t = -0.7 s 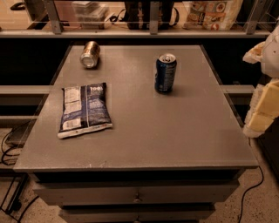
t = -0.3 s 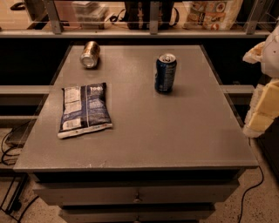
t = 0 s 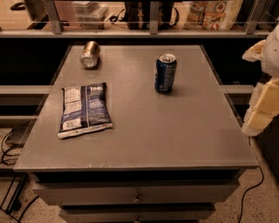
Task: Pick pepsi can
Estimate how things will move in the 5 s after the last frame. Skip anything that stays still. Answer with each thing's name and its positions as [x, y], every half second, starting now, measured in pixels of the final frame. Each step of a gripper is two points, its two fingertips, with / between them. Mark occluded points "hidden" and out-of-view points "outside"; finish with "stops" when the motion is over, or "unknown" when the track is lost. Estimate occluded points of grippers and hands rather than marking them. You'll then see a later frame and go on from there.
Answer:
blue pepsi can: [166, 73] [166, 73] [166, 73] [166, 73] [166, 73] [166, 73] [166, 73] [166, 73] [166, 73] [166, 73] [170, 67]
robot gripper: [248, 131]/[244, 57] [236, 126]/[233, 55] [223, 119]/[223, 52] [211, 112]/[214, 49] [203, 106]/[212, 46] [197, 100]/[209, 46] [188, 96]/[202, 47] [180, 93]/[195, 48] [172, 90]/[187, 48] [164, 87]/[177, 50] [166, 76]/[177, 45]

